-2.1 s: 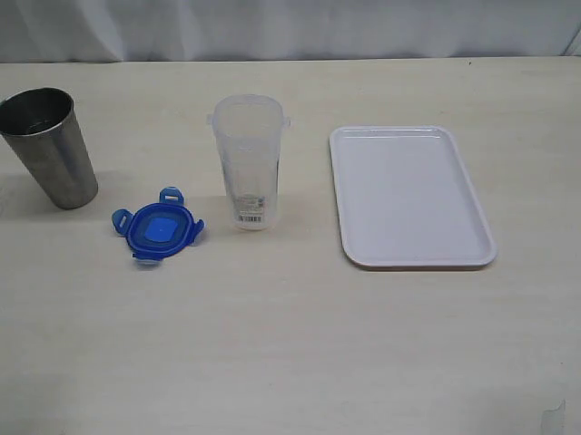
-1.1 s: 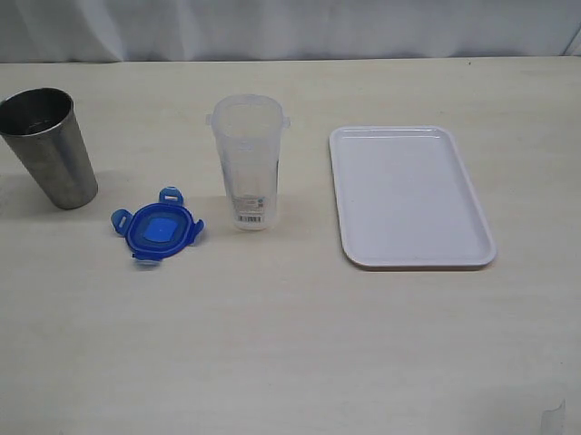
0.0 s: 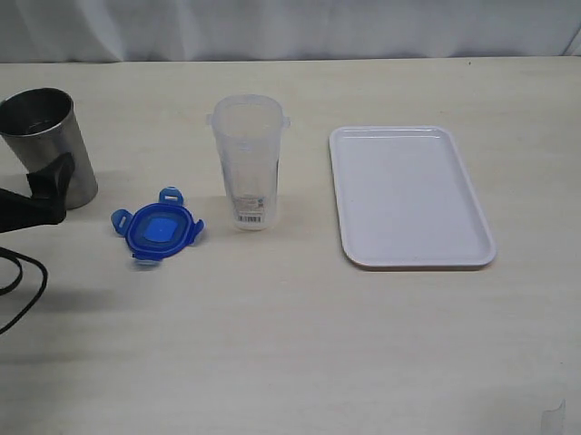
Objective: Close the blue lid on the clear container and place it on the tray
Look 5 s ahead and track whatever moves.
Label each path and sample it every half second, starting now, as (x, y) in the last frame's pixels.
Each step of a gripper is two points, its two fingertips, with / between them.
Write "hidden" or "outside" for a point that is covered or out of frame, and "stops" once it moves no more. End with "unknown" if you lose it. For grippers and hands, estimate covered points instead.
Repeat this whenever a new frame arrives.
steel cup: (49, 147) (49, 147) (49, 147) (50, 146) (50, 145) (51, 144) (78, 124) (116, 73) (156, 58) (183, 60) (192, 59)
robot's left gripper: outside/(69, 162) (3, 154)/(83, 157) (25, 139)/(101, 144) (31, 139)/(105, 144) (32, 137)/(104, 137) (41, 137)/(96, 137) (67, 116)/(119, 123) (117, 54)/(162, 69) (175, 42)/(217, 65) (191, 46)/(232, 77) (192, 38)/(231, 84)

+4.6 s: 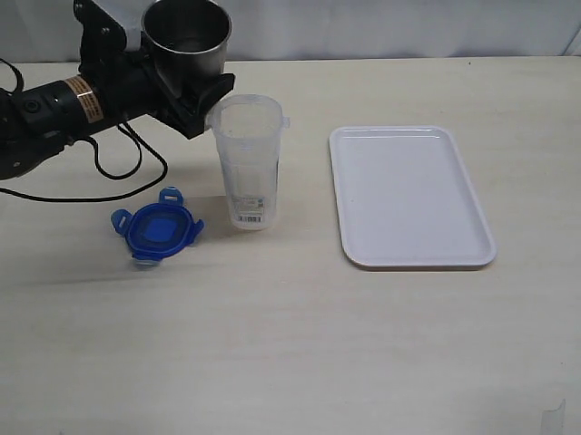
steel cup: (188, 60) (193, 59) (197, 59) (200, 60) (203, 62) (204, 66) (205, 69) (199, 63) (167, 33) (133, 35) (136, 47)
robot's left gripper: (192, 44)/(232, 78) (193, 37)/(230, 85) (196, 31)/(227, 90) (198, 27)/(226, 89) (201, 22)/(225, 87) (202, 22)/(223, 87) (204, 20)/(222, 85) (202, 21)/(221, 87) (155, 7)/(203, 47) (119, 31)/(165, 40) (134, 34)/(175, 42)

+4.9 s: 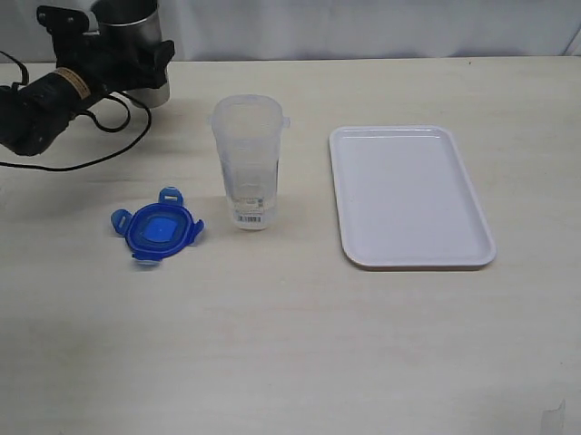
steel cup: (135, 46) (140, 52) (144, 58) (151, 64) (162, 68) (166, 71) (171, 73) stops
robot's left gripper: (131, 37)/(173, 45) (141, 43)/(179, 50) (143, 51)/(181, 57) (150, 52)/(187, 60) (163, 55)/(198, 68) (169, 58)/(206, 71) (174, 74)/(207, 92) (152, 92)/(176, 108) (121, 103)/(138, 111) (94, 71)/(112, 77) outside

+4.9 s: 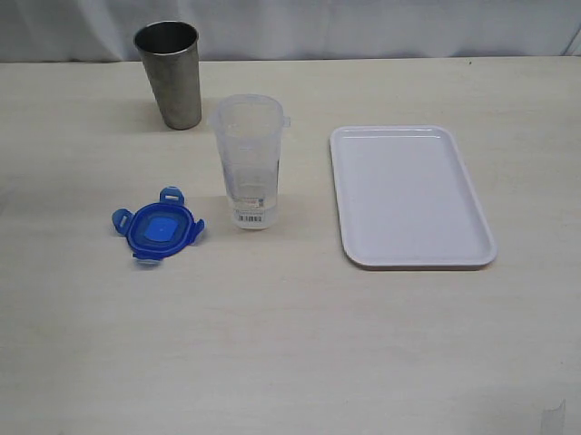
robot's left gripper: outside outside outside outside outside/(13, 120) (20, 184)/(87, 181) (81, 198)/(118, 199) (111, 219)/(145, 219) (115, 221)/(148, 223) (123, 226)/(139, 227) (130, 227)/(132, 227)

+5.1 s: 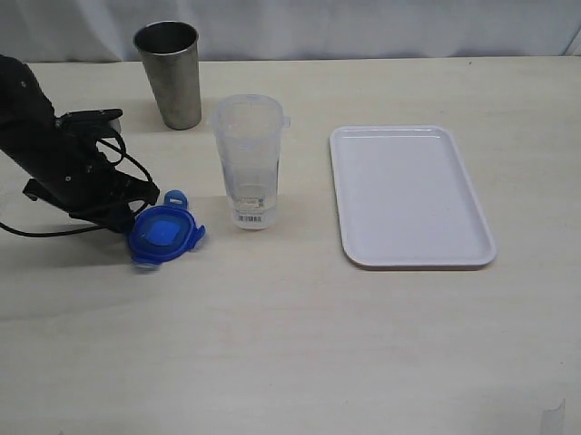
blue lid: (161, 231) (156, 211) (146, 175) (172, 90) (197, 5) (244, 17) (251, 72) (219, 10) (171, 16) (229, 54) (240, 64)
robot's left gripper: (130, 226)/(132, 226) (124, 195)/(126, 196) (122, 154)/(124, 155) (106, 66)/(108, 67) outside outside (234, 38)/(235, 41) outside outside/(166, 3) (227, 21)/(229, 25) (217, 43)/(218, 46)

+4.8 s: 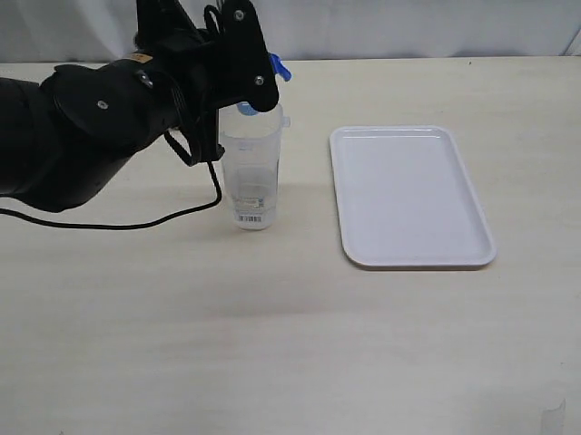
blue lid: (243, 72) (235, 53) (253, 60) (256, 72) (252, 83) (252, 99) (253, 103) (255, 104) (249, 107) (247, 109) (250, 111)
robot's left gripper: (220, 45)/(221, 48) (210, 20)/(211, 24) (242, 23)/(243, 27) (234, 54)/(235, 57) (230, 56)/(231, 60) (238, 90)/(238, 93) (242, 120)/(242, 123) (239, 120)/(239, 123) (231, 136)/(231, 139) (236, 132)/(236, 135) (235, 137)/(235, 140)

